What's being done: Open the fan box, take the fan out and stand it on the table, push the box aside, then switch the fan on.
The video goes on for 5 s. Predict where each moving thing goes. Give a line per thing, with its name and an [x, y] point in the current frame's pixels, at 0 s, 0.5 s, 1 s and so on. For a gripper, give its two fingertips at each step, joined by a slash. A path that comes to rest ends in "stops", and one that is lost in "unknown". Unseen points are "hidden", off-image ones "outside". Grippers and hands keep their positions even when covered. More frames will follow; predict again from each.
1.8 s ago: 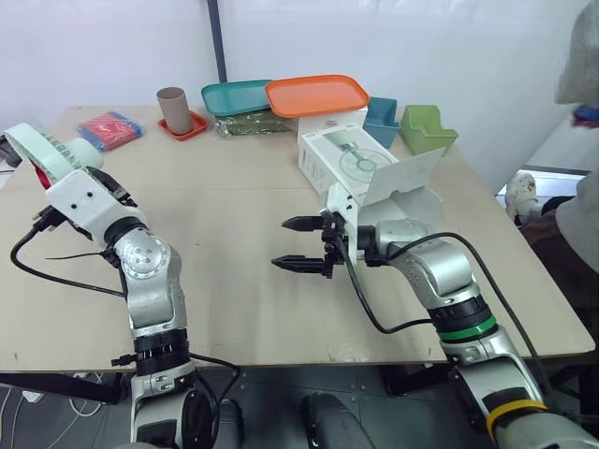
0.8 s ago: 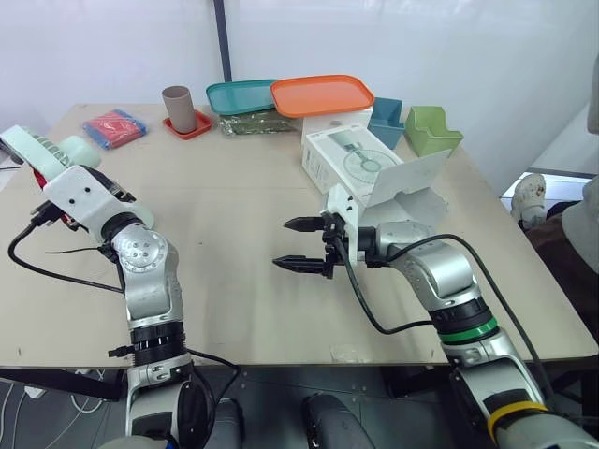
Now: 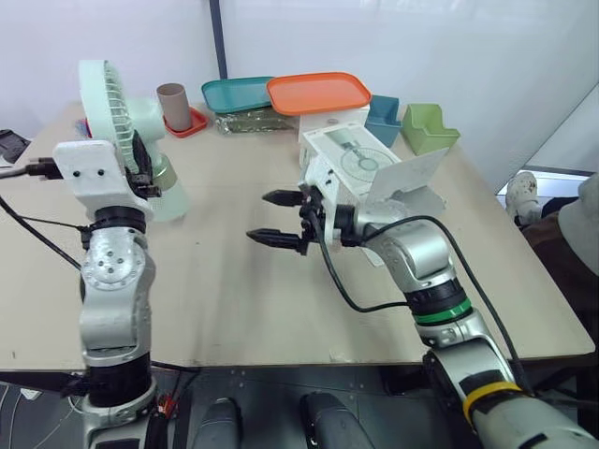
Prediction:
mint green desk fan: [131, 138] [196, 161] [195, 160] [195, 158] [197, 161] [199, 161] [200, 160] [202, 165] [225, 164] [254, 167] [245, 197]
left gripper: [96, 134]/[136, 130] [157, 152]/[197, 157] [156, 150]/[196, 155] [156, 149]/[196, 154] [158, 150]/[198, 155] [161, 147]/[200, 152] [163, 146]/[202, 151] [158, 141]/[204, 149] [119, 143]/[162, 153] [95, 166]/[122, 178] [185, 233]/[192, 242]
right gripper: [261, 197]/[246, 233] [243, 179]/[223, 214] [234, 181]/[214, 213] [225, 184]/[205, 211] [220, 174]/[199, 200] [222, 177]/[209, 192] [224, 179]/[215, 188] [226, 182]/[217, 191] [247, 181]/[239, 191] [272, 184]/[264, 195] [265, 213]/[257, 224]

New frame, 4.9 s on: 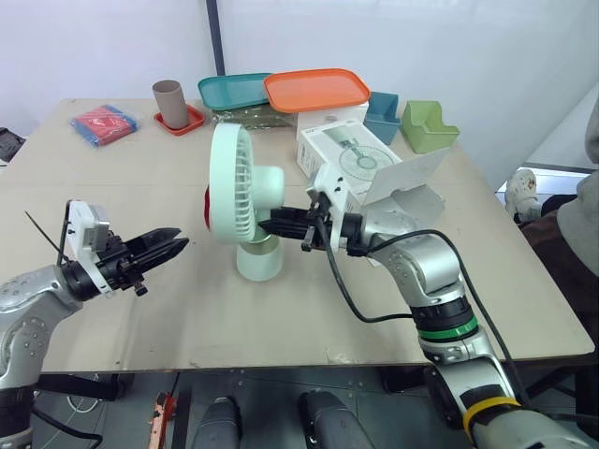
mint green desk fan: [245, 196] [244, 201] [242, 206] [241, 210] [243, 210] stops
left gripper: [182, 230]/[189, 240] [199, 242]/[205, 250] [216, 254]/[220, 260] [231, 262]/[234, 266] [236, 255]/[239, 258] [237, 252]/[240, 255] [238, 251]/[241, 254] [239, 252]/[241, 254] [239, 252]/[241, 254] [235, 252]/[238, 255] [231, 252]/[234, 255]

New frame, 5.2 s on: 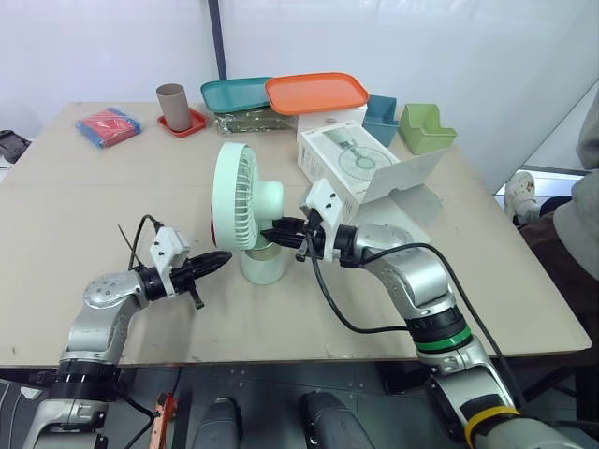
mint green desk fan: [247, 209] [266, 205] [269, 193] [255, 215] [248, 224] [247, 224] [247, 223] [247, 223] [248, 222] [248, 222] [247, 208]
left gripper: [229, 252]/[232, 255] [208, 250]/[212, 253] [200, 254]/[203, 256] [212, 258]/[215, 262] [226, 264]/[230, 268] [234, 267]/[238, 270] [236, 266]/[240, 269] [237, 266]/[241, 268] [239, 265]/[242, 268] [239, 265]/[242, 268] [204, 249]/[214, 258]
right gripper: [268, 222]/[260, 232] [280, 218]/[273, 229] [279, 213]/[272, 228] [271, 228]/[264, 240] [267, 234]/[260, 245] [267, 234]/[259, 245] [267, 233]/[259, 244] [267, 233]/[259, 244] [268, 233]/[260, 243] [268, 233]/[260, 243] [267, 220]/[259, 231]

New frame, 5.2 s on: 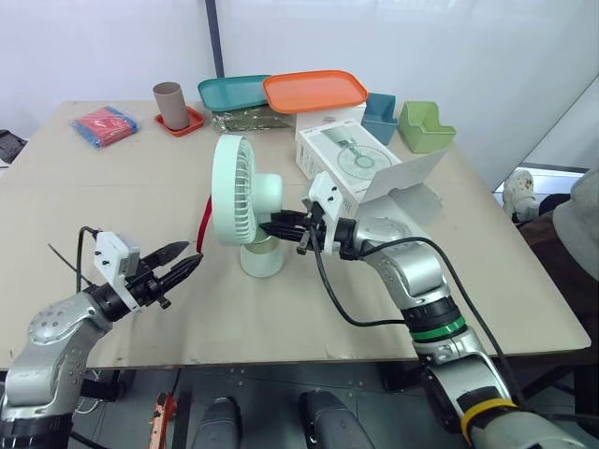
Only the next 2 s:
mint green desk fan: [246, 202] [229, 176] stops
left gripper: [190, 242]/[203, 254] [167, 247]/[207, 267] [171, 247]/[215, 265] [177, 240]/[220, 261] [172, 234]/[212, 255]
right gripper: [267, 215]/[258, 225] [253, 190]/[243, 200] [250, 185]/[237, 199] [275, 174]/[255, 209] [321, 235]/[297, 265]

